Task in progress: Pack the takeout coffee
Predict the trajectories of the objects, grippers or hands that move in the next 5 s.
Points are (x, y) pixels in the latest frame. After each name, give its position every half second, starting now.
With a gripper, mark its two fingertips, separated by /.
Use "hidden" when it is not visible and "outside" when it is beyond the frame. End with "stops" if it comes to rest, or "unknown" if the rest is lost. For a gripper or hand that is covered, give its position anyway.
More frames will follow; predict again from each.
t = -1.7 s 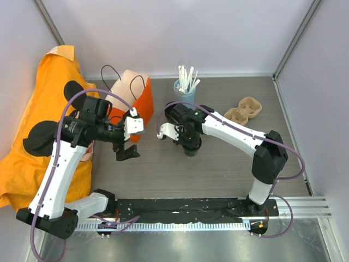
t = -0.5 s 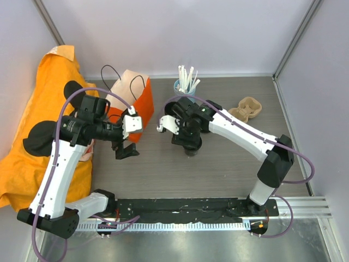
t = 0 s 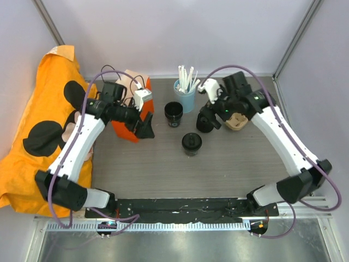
robot's left gripper: (144, 125)/(155, 136) (174, 129)/(186, 136) (182, 132)/(194, 137) (184, 134)/(195, 139) (184, 136)/(193, 141) (185, 138)/(193, 142) (189, 140)/(194, 142) stops
robot's right gripper: (209, 124)/(219, 109) (218, 131)/(232, 121) (219, 130)/(233, 121) (218, 131)/(232, 121) (218, 131)/(231, 122) (216, 133)/(229, 124) (213, 139)/(224, 131) (208, 138)/(215, 135) (207, 138)/(211, 140) (202, 141)/(204, 142) (203, 141)/(205, 142)

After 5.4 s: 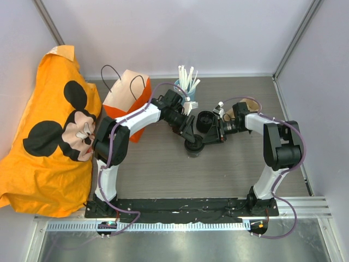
robot's right gripper: (202, 141)/(204, 143) (201, 142)/(203, 144) (200, 140)/(201, 142) (200, 141)/(201, 142) (199, 141)/(202, 142) (200, 134)/(205, 136) (204, 133)/(210, 135) (206, 138)/(210, 139) (205, 140)/(207, 141) (205, 135)/(209, 138) (209, 135)/(215, 135)

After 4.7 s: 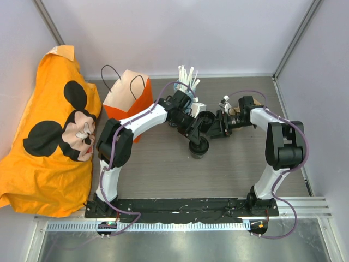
robot's left gripper: (192, 140)/(199, 144) (187, 135)/(198, 143) (191, 131)/(202, 138) (178, 126)/(190, 130) (173, 133)/(185, 138) (175, 139)/(186, 144) (178, 141)/(189, 147) (183, 146)/(193, 153) (187, 147)/(197, 154) (181, 132)/(191, 139) (180, 137)/(191, 143)
robot's right gripper: (206, 135)/(211, 137) (210, 135)/(217, 135) (209, 139)/(217, 138) (206, 141)/(215, 142) (201, 142)/(211, 142) (201, 143)/(212, 142) (201, 140)/(212, 138) (201, 141)/(211, 137) (200, 136)/(210, 132) (201, 140)/(212, 138) (201, 142)/(211, 140)

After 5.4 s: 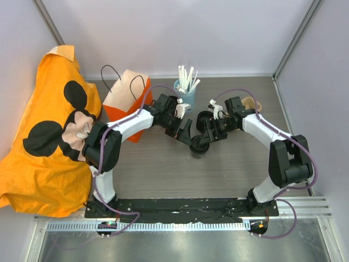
robot's left gripper: (180, 139)/(191, 144) (182, 142)/(192, 148) (183, 142)/(194, 149) (183, 134)/(194, 142) (180, 118)/(190, 127) (144, 91)/(157, 103) (120, 96)/(137, 109) (116, 96)/(134, 108) stops
robot's right gripper: (201, 143)/(209, 142) (201, 143)/(208, 141) (201, 142)/(208, 141) (202, 142)/(211, 139) (209, 127)/(219, 116) (209, 145)/(209, 130) (209, 152)/(206, 140) (204, 155)/(201, 144) (203, 153)/(201, 144) (203, 149)/(202, 145) (204, 147)/(204, 147)

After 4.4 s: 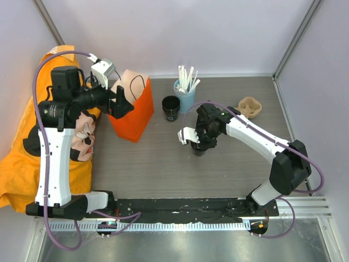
dark coffee cup with black lid: (200, 144) (200, 140) (199, 132) (197, 122) (193, 105) (191, 97) (193, 89) (196, 83) (199, 78) (204, 74) (205, 76)
orange paper bag: (129, 106) (129, 106) (129, 106) (129, 106) (129, 106) (129, 106) (132, 109) (138, 122) (146, 132) (161, 134) (167, 135)
robot's left gripper: (117, 96)/(134, 106) (117, 95)/(133, 106) (117, 95)/(133, 105) (116, 91)/(132, 101) (121, 80)/(137, 90) (133, 80)/(143, 87) (140, 87)/(140, 87) (143, 102)/(144, 103) (160, 116)/(160, 117) (175, 115)/(175, 115) (176, 106)/(183, 126)
robot's right gripper: (203, 149)/(201, 145) (205, 148)/(204, 147) (202, 142)/(202, 141) (199, 127)/(199, 127) (196, 105)/(196, 105) (195, 101)/(196, 101) (199, 93)/(199, 92) (201, 88)/(201, 87) (204, 83)/(204, 83) (209, 79)/(210, 79) (211, 79)/(211, 79)

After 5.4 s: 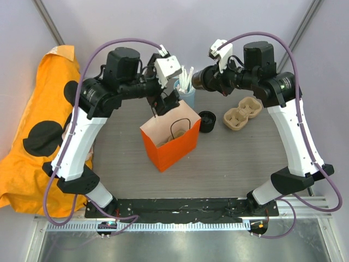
dark coffee cup with black lid: (206, 79) (190, 91) (177, 105) (173, 113) (174, 117) (176, 120) (177, 121) stops
robot's left gripper: (167, 80)/(179, 103) (143, 81)/(157, 97) (149, 85)/(160, 99) (154, 94)/(157, 98) (156, 95)/(157, 96) (157, 98)/(157, 98) (155, 96)/(155, 96) (153, 95)/(154, 95) (152, 94)/(153, 94) (151, 94)/(152, 94) (149, 94)/(150, 95)
robot's right gripper: (209, 84)/(209, 83) (197, 93)/(197, 93) (182, 109)/(182, 109) (177, 115)/(177, 114) (176, 117)/(176, 117) (176, 119)/(176, 119) (176, 122)/(176, 122) (176, 123)/(176, 123) stops

